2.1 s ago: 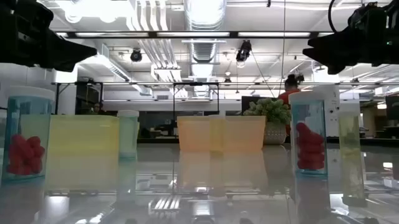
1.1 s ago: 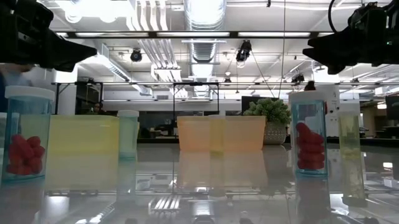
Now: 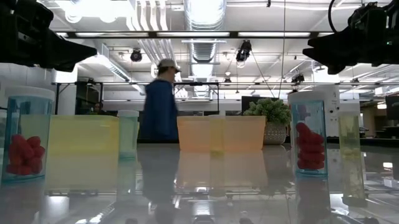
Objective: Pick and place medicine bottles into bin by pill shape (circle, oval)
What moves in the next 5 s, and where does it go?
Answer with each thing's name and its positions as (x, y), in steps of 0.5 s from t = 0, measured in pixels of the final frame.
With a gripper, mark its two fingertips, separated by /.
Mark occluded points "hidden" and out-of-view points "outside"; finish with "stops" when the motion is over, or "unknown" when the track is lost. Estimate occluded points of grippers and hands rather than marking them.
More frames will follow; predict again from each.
robot's left gripper: (94, 57)/(94, 57) (94, 57)/(94, 57) (94, 57)/(94, 57) (94, 57)/(94, 57) (94, 57)/(94, 57) (95, 46)/(95, 46) outside outside outside outside outside
robot's right gripper: (308, 52)/(303, 59) (308, 52)/(303, 59) (308, 52)/(303, 59) (308, 50)/(303, 57) (308, 34)/(304, 46) (307, 24)/(303, 36) stops

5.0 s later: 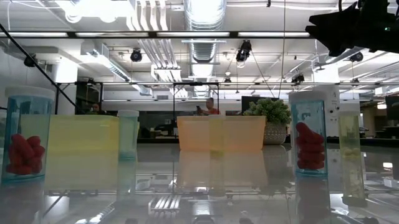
blue bottle with red pills: (27, 134) (27, 134) (27, 134) (27, 134) (27, 134) (27, 134) (26, 134) (43, 118) (86, 80) (118, 58) (110, 94)
robot's left gripper: outside outside (75, 19)/outside (50, 70)/(2, 43) (66, 87)/(28, 66) (61, 96)/(26, 81) (53, 94)/(30, 85) (55, 75)/(38, 65) (117, 21)/(115, 15) (114, 53)/(116, 52) (106, 92)/(109, 91)

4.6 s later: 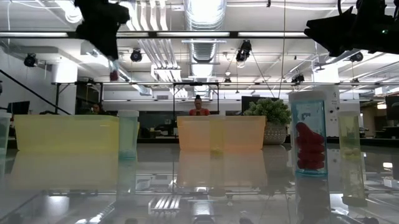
blue bottle with red pills: (113, 68) (109, 101) hidden hidden hidden hidden hidden hidden hidden hidden hidden
robot's left gripper: (109, 63)/(112, 62) (107, 97)/(111, 96) (115, 114)/(119, 113) (118, 123)/(122, 123) (115, 121)/(122, 121) (122, 92)/(129, 90) (159, 44)/(162, 38) (172, 13)/(168, 5) (175, 11)/(171, 5) (171, 12)/(166, 7) (151, 12)/(144, 7)
robot's right gripper: (304, 32)/(301, 38) (304, 32)/(301, 38) (304, 32)/(301, 38) (304, 32)/(302, 37) (304, 32)/(302, 37) (304, 32)/(302, 37) (304, 31)/(301, 38) (304, 28)/(301, 42) (305, 25)/(301, 42) (299, 14)/(296, 32) (281, 46)/(288, 59)

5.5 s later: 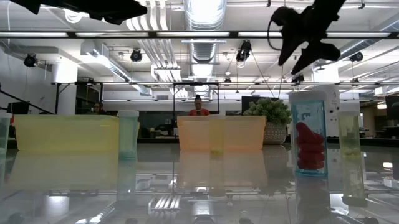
clear bottle with pink pills: (299, 148) (299, 148) (299, 148) (299, 148) (299, 148) (299, 148) (299, 148) (299, 148) (290, 120) (263, 82) (216, 49)
robot's left gripper: (143, 10)/(136, 5) (138, 10)/(131, 8) (138, 11)/(132, 10) (138, 12)/(132, 12) (138, 12)/(132, 12) (138, 13)/(133, 13) (138, 13)/(133, 13) (138, 13)/(133, 13) (138, 13)/(133, 13) (138, 16)/(133, 13) (120, 33)/(120, 28)
robot's right gripper: (276, 64)/(288, 73) (285, 77)/(299, 80) (285, 89)/(299, 91) (285, 104)/(297, 104) (282, 110)/(301, 108) (284, 122)/(303, 120) (287, 135)/(305, 133) (289, 135)/(301, 134) (287, 124)/(296, 123) (256, 74)/(263, 76) (209, 37)/(215, 44)

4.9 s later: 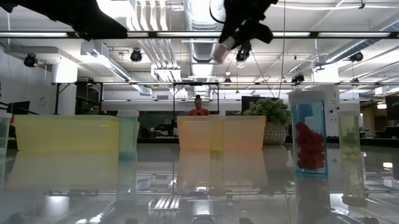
clear bottle with pink pills: (224, 49) (180, 52) (138, 59) (122, 87) (114, 113) hidden hidden hidden hidden hidden hidden
robot's left gripper: (123, 35)/(123, 31) (116, 25)/(115, 21) (109, 21)/(108, 17) (102, 18)/(101, 13) (103, 18)/(102, 14) (103, 18)/(102, 14) (103, 19)/(102, 15) (104, 23)/(103, 19) (105, 24)/(104, 19) stops
robot's right gripper: (216, 41)/(223, 48) (176, 45)/(183, 52) (136, 53)/(143, 58) (120, 81)/(128, 84) (114, 107)/(123, 110) (112, 108)/(123, 112) (118, 103)/(125, 105) (145, 66)/(148, 67) (154, 52)/(156, 54) (141, 52)/(144, 54) (140, 51)/(147, 58)

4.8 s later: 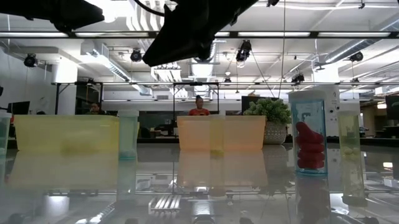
pale teal pill bottle: (128, 135) (128, 135) (128, 135) (128, 135) (127, 135) (138, 87) (166, 78) hidden hidden hidden hidden
robot's right gripper: (143, 57)/(147, 60) (132, 69)/(145, 77) (120, 109)/(134, 110) (111, 117)/(124, 118) (116, 118)/(122, 118) (120, 68)/(126, 71) (163, 59)/(168, 62) (188, 108)/(193, 108) (191, 122)/(198, 122) (190, 118)/(199, 118) (179, 77)/(189, 80)

